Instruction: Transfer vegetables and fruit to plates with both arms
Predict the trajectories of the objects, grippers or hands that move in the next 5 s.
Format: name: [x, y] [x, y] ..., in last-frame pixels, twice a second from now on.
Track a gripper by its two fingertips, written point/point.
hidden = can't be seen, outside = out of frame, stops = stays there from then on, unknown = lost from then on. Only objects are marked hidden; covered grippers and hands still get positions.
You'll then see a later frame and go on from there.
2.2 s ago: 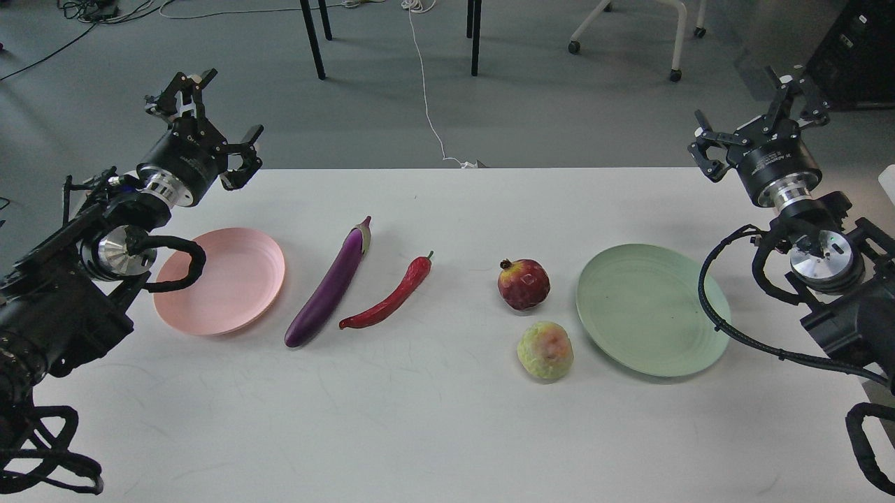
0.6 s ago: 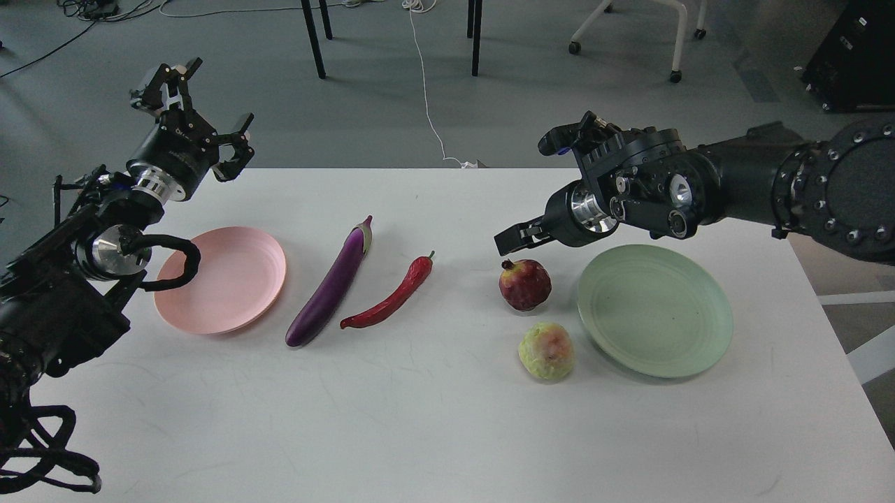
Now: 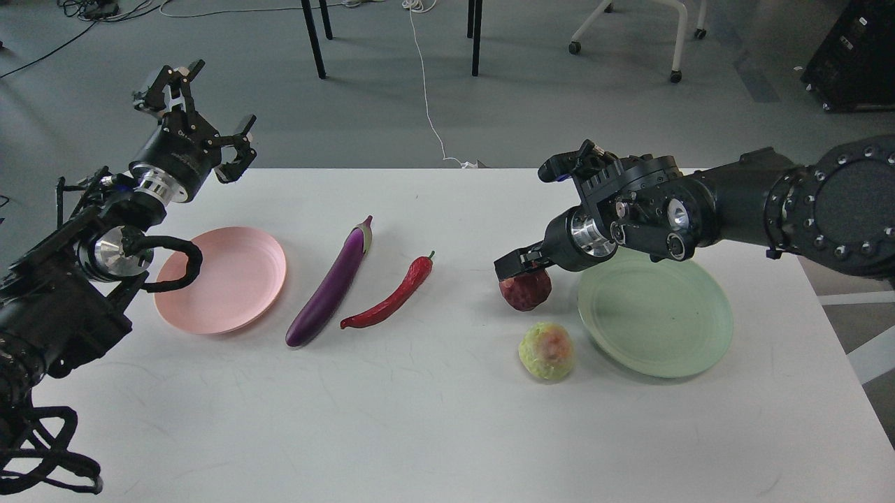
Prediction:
dark red pomegranate: [524, 285] [533, 259] [612, 255] [676, 274] [678, 279] stops
yellow-green peach: [545, 351] [545, 351] [545, 351] [545, 351] [545, 351] [546, 347] [547, 327] [599, 295] [638, 326] [629, 323] [629, 323]
robot's left gripper: [203, 66]/[253, 115] [203, 69]/[252, 118] [197, 68]/[247, 117] [192, 63]/[244, 111] [195, 66]/[246, 115] [191, 59]/[242, 108] [189, 59]/[240, 109] [190, 60]/[241, 110] [193, 59]/[243, 109] [191, 47]/[242, 99] [306, 52]/[319, 110]
robot's right gripper: [502, 273]/[545, 262] [508, 276]/[531, 269] [625, 254]/[650, 249] [662, 289]/[711, 276] [594, 254]/[641, 241] [514, 341]/[553, 314] [544, 356]/[563, 341] [602, 308]/[625, 296] [624, 334]/[670, 315] [650, 188]/[699, 189] [664, 63]/[676, 112]

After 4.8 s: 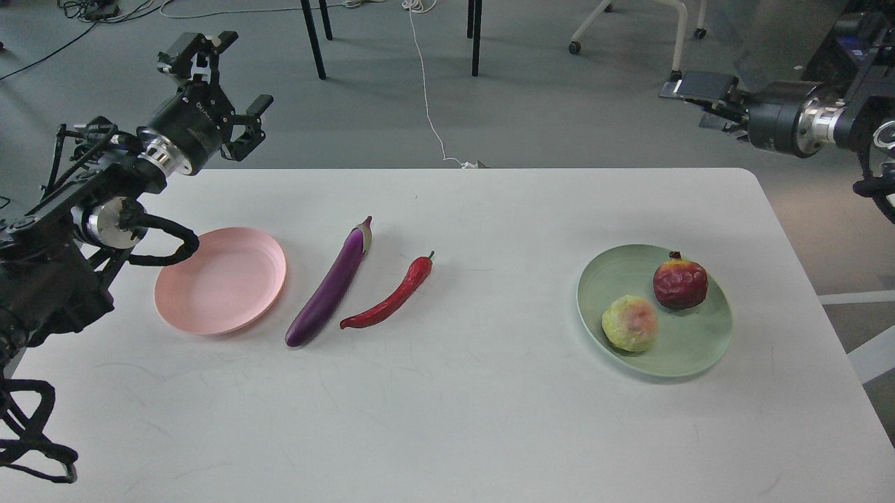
purple eggplant: [331, 285] [331, 285] [332, 284] [333, 280] [334, 277] [322, 277] [276, 277] [230, 278] [260, 281] stops
robot's left gripper: [242, 38]/[275, 97] [387, 138]/[360, 164] [380, 279]/[349, 256] [373, 277]/[347, 259] [357, 265]/[349, 261] [347, 226]/[342, 224] [251, 235]/[242, 233] [253, 250]/[221, 243] [264, 216]/[229, 208] [355, 224]/[324, 209] [443, 297]/[418, 269]
robot's right gripper: [664, 84]/[697, 116] [735, 51]/[700, 110] [782, 66]/[727, 117] [789, 58]/[731, 110] [789, 62]/[731, 113] [794, 59]/[736, 110] [797, 65]/[739, 115] [796, 62]/[738, 113] [794, 63]/[736, 113] [803, 68]/[745, 119] [800, 69]/[742, 119]

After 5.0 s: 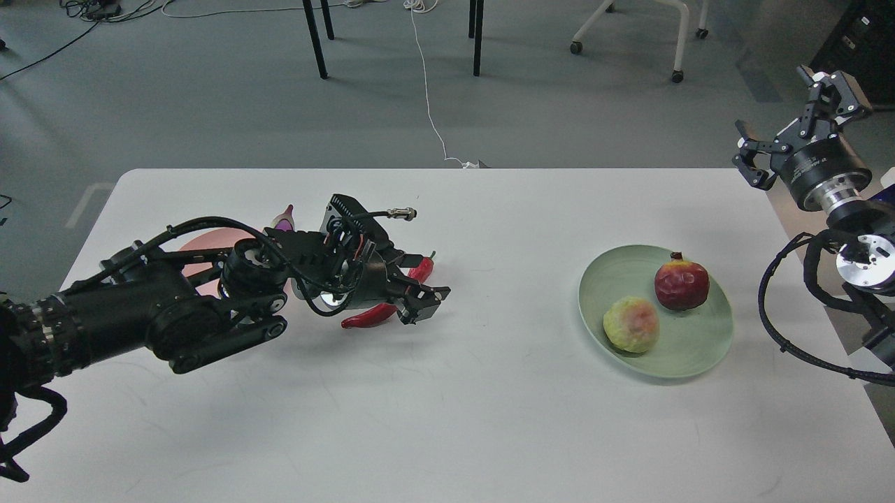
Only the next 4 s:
red chili pepper: [393, 296] [393, 296] [394, 298] [390, 293] [312, 225] [242, 246] [220, 285] stops
robot's left gripper: [444, 300]/[419, 272] [423, 304]/[403, 283] [413, 302]/[403, 292] [405, 302]/[402, 298] [327, 228]/[322, 224] [214, 249]/[192, 241] [236, 238]/[195, 229] [187, 26]/[202, 86] outside/[206, 26]
robot's right gripper: [801, 69]/[743, 119] [798, 74]/[741, 124] [797, 75]/[740, 124] [796, 75]/[739, 124] [801, 74]/[744, 123] [792, 74]/[735, 123] [800, 72]/[743, 122] [851, 17]/[778, 68] [827, 10]/[752, 55]

